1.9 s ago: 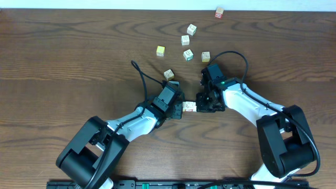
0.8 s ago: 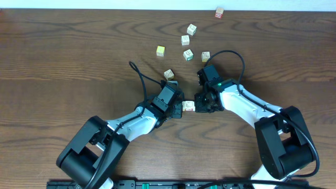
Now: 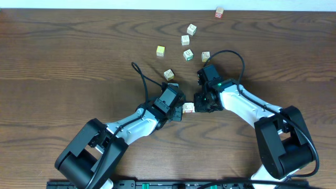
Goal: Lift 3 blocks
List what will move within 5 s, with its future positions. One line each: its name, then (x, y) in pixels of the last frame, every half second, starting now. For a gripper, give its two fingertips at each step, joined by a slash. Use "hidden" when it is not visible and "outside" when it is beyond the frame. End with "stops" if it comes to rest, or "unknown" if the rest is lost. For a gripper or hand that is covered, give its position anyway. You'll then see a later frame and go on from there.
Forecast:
robot's right gripper: (200, 107)/(200, 107) (200, 107)/(200, 107) (200, 109)/(200, 109) (200, 112)/(200, 112) (200, 112)/(200, 112) (200, 112)/(200, 112) (203, 115)/(203, 115) stops

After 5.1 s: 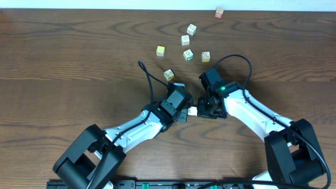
white block with yellow side: (184, 110) (184, 108) (185, 107) (184, 106) (184, 105) (185, 104) (186, 103) (186, 103) (185, 101) (185, 100) (185, 98)
white block with red side: (193, 111) (193, 109) (193, 108) (192, 107) (192, 105) (194, 104) (194, 104) (194, 104) (194, 102) (194, 101) (194, 99)
white block: (201, 111) (201, 110) (201, 110) (201, 107) (201, 106) (202, 105) (203, 105) (203, 105) (203, 104) (203, 102) (203, 100)
robot's left gripper: (181, 107)/(182, 107) (181, 105)/(182, 105) (181, 104)/(182, 104) (180, 103)/(181, 103) (179, 101)/(180, 101) (181, 101)/(182, 101) (181, 100)/(182, 100) (181, 99)/(182, 99) (180, 98)/(181, 98) (180, 96)/(181, 96) (180, 95)/(181, 95)
robot's right gripper: (204, 114)/(204, 114) (204, 113)/(204, 113) (204, 111)/(204, 111) (202, 109)/(202, 109) (201, 107)/(201, 107) (204, 107)/(204, 107) (204, 107)/(204, 107) (203, 105)/(203, 105) (202, 104)/(202, 104) (202, 103)/(202, 103) (202, 101)/(202, 101)

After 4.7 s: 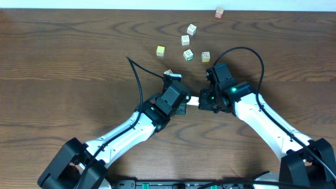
white block with yellow side: (185, 100) (185, 98) (185, 96) (186, 94) (186, 92) (186, 90) (187, 87) (186, 84) stops
white block with red side: (194, 101) (194, 98) (194, 96) (195, 94) (195, 92) (196, 91) (197, 88) (197, 85) stops
white block: (203, 102) (203, 99) (203, 97) (204, 95) (205, 92) (205, 91) (207, 89) (207, 86) (206, 83) stops
robot's left gripper: (180, 96)/(181, 96) (180, 94)/(181, 94) (181, 92)/(182, 92) (181, 91)/(182, 91) (182, 88)/(182, 88) (182, 87)/(183, 87) (183, 83)/(184, 83) (182, 81)/(183, 81) (181, 78)/(182, 78) stops
robot's right gripper: (202, 102)/(202, 102) (203, 100)/(203, 100) (203, 98)/(203, 98) (203, 96)/(203, 96) (204, 93)/(204, 93) (205, 93)/(205, 93) (206, 90)/(206, 90) (207, 87)/(207, 87) (206, 84)/(206, 84) stops

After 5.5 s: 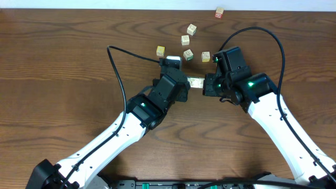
white block with yellow side: (185, 82) (185, 83) (186, 84) (186, 87) (186, 88) (186, 89) (186, 91) (187, 91) (188, 94) (189, 98) (190, 103)
white block with red side: (196, 82) (196, 83) (196, 85) (196, 87) (196, 88) (196, 90) (195, 92) (196, 92) (197, 94) (197, 99) (197, 104)
white block: (206, 83) (206, 84) (206, 86) (206, 87) (206, 89) (205, 90) (203, 92) (205, 92) (205, 95) (205, 100) (205, 104)
robot's left gripper: (181, 78)/(182, 78) (181, 79)/(182, 79) (181, 80)/(182, 80) (181, 83)/(182, 83) (182, 85)/(183, 85) (182, 86)/(182, 86) (180, 88)/(181, 89) (182, 88)/(183, 88) (184, 91)/(185, 91) (185, 95)/(186, 95) (186, 100)/(187, 100)
robot's right gripper: (206, 84)/(206, 84) (206, 86)/(206, 86) (206, 87)/(206, 87) (206, 89)/(206, 89) (206, 90)/(206, 90) (205, 91)/(205, 91) (204, 93)/(204, 93) (205, 93)/(205, 93) (206, 96)/(206, 96) (207, 101)/(207, 101) (208, 105)/(208, 105)

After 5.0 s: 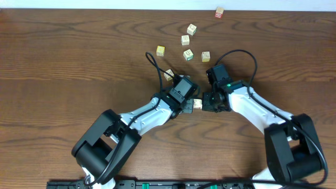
robot's left gripper: (186, 100)/(187, 100) (184, 102)/(186, 102) (179, 98)/(181, 98) (144, 63)/(148, 63) (63, 87)/(83, 84) (10, 113)/(50, 105) (24, 112)/(60, 112) (30, 116)/(64, 118) stops
robot's right gripper: (208, 105)/(208, 105) (208, 109)/(208, 109) (220, 106)/(221, 107) (218, 75)/(238, 74) (244, 77)/(274, 74) (261, 86)/(299, 84) (252, 90)/(290, 81) (247, 116)/(281, 108) (249, 111)/(285, 104) (252, 108)/(289, 101) (246, 107)/(278, 104)

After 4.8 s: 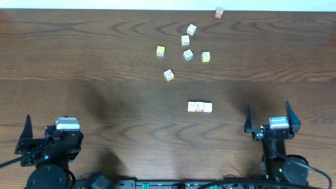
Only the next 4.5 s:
robot's left gripper: (30, 116)/(64, 117) (30, 116)/(64, 117) (30, 116)/(64, 118) (30, 117)/(64, 118) (65, 101)/(94, 98) (80, 107)/(104, 103) (82, 109)/(104, 105) stops
robot's right gripper: (249, 105)/(284, 102) (242, 109)/(272, 106) stops

